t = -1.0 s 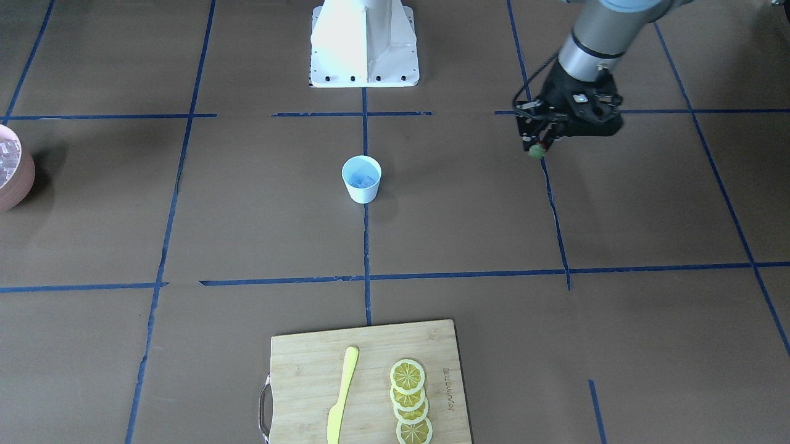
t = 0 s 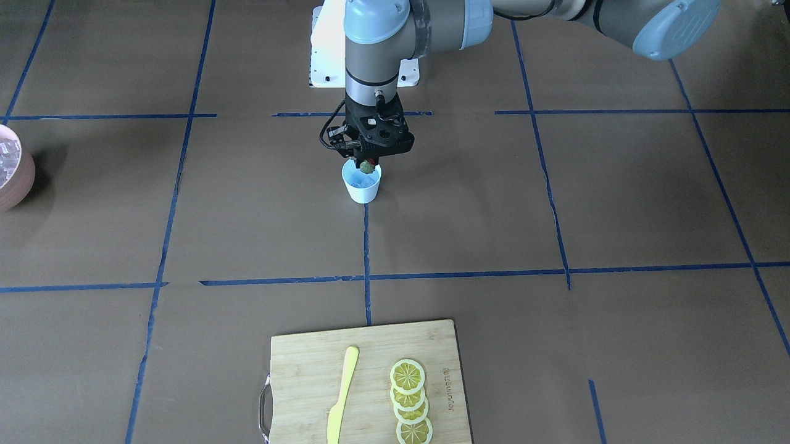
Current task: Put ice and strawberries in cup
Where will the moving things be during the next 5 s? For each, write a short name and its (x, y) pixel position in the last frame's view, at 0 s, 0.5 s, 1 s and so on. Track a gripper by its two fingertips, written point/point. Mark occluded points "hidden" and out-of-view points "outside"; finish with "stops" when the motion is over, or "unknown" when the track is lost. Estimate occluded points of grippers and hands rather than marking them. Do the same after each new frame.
red strawberry: (368, 165) (365, 175) (363, 184) stops
black robot gripper: (358, 165)/(377, 164) (350, 163)/(385, 160) (349, 161)/(400, 157) (492, 164)/(546, 171) (634, 168)/(691, 184) outside outside outside outside outside outside

